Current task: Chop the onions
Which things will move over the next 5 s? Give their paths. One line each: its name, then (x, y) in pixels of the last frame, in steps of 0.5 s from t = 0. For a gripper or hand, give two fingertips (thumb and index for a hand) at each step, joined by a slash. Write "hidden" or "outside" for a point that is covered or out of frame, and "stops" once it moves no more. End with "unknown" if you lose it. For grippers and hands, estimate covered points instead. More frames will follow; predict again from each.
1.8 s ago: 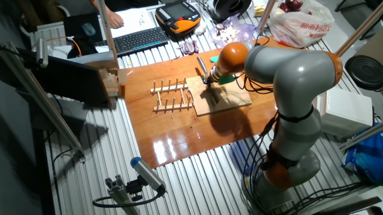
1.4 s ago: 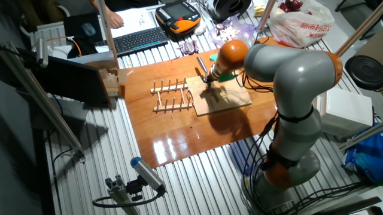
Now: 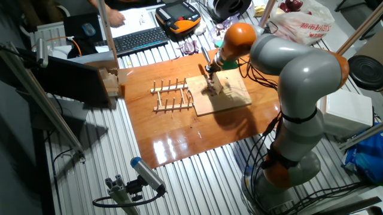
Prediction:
steel cleaver: (214, 75) (212, 74) (211, 73) (212, 73) (213, 73) (214, 73) (212, 75) (211, 78) (209, 82) stops
human hand: (124, 20)/(124, 24) (168, 48)/(167, 54) (202, 70)/(202, 78) (198, 70)/(198, 78) (200, 63)/(203, 69) (207, 61)/(210, 67) (198, 56)/(199, 64) (163, 37)/(163, 43) (128, 18)/(126, 23) (114, 11)/(112, 16) (115, 12)/(113, 17)
gripper: (209, 74)/(210, 74) (209, 73)/(210, 73) (208, 72)/(208, 72) (208, 72)/(208, 72) (209, 73)/(209, 72) (209, 73)/(209, 73) (209, 73)/(209, 73) (210, 72)/(210, 72) (205, 79)/(206, 79) (205, 84)/(205, 84) (204, 84)/(204, 84)

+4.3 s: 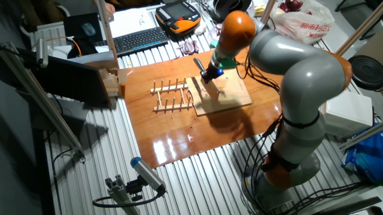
steel cleaver: (209, 83) (208, 83) (207, 83) (206, 84) (205, 84) (197, 82) (189, 83) (187, 83) (185, 84) stops
gripper: (205, 82)/(205, 82) (204, 84)/(204, 84) (204, 84)/(204, 84) (204, 84)/(204, 84) (203, 84)/(204, 84) (197, 81)/(197, 81) (187, 83)/(188, 83) (185, 82)/(186, 82) (184, 83)/(184, 83) (182, 84)/(182, 84) (181, 85)/(181, 85)

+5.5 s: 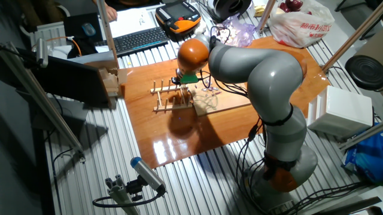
human hand: (116, 15)/(116, 20) (116, 15)/(116, 20) (116, 15)/(116, 20) (131, 19)/(132, 26) (147, 24)/(148, 31) (154, 25)/(154, 33) (153, 26)/(154, 32) (154, 24)/(155, 29) (150, 22)/(149, 27) (145, 22)/(143, 27) (145, 22)/(143, 27)
gripper: (180, 85)/(182, 85) (177, 85)/(185, 85) (179, 84)/(191, 83) (192, 82)/(197, 81) (199, 81)/(199, 81) (198, 81)/(198, 81) (198, 81)/(198, 81) (198, 81)/(198, 81) (197, 81)/(197, 81) (197, 81)/(197, 81) (194, 81)/(195, 80)

